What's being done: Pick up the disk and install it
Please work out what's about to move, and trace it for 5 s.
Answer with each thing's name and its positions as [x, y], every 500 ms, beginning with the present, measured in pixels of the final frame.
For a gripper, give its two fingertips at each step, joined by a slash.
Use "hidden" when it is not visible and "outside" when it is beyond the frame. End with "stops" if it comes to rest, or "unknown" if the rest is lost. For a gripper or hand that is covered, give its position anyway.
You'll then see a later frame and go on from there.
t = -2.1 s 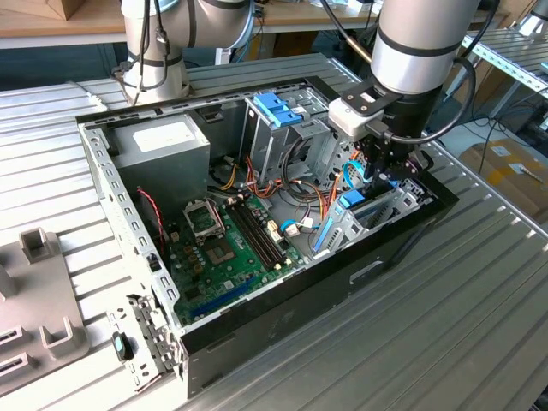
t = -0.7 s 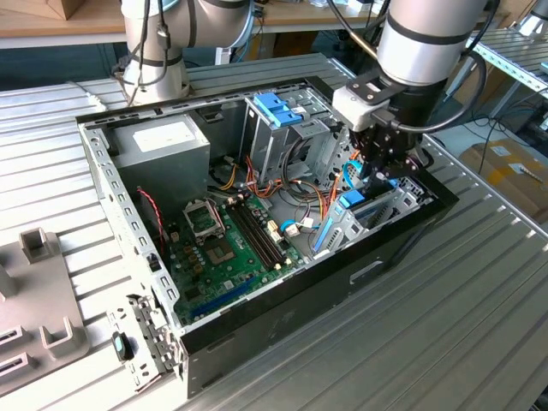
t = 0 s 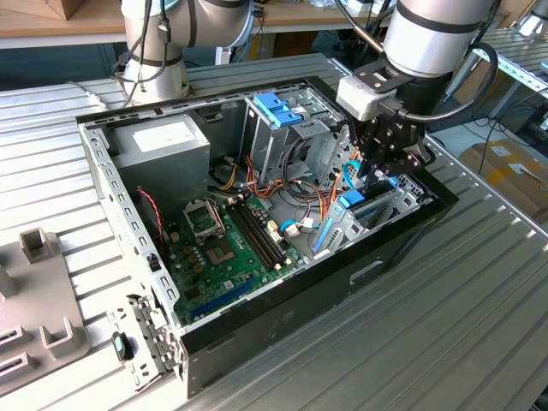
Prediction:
gripper: [365, 174]/[372, 181] [359, 178]/[365, 184] [353, 180]/[360, 187] [352, 180]/[359, 187] [356, 177]/[363, 184] [358, 176]/[364, 182] [359, 174]/[365, 180] stops

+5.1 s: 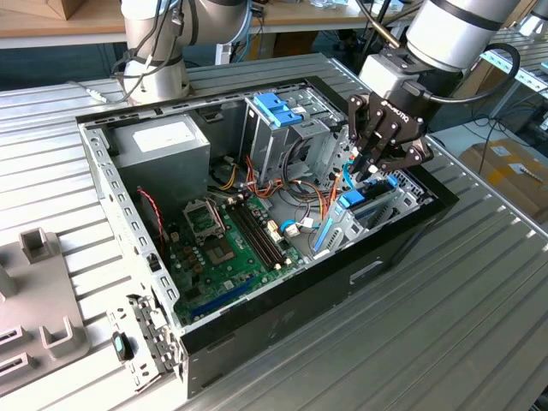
gripper: [357, 171]/[364, 177] [361, 169]/[368, 176] [365, 168]/[371, 174] [370, 165]/[376, 172] [374, 164]/[381, 170] [376, 164]/[382, 170] stops

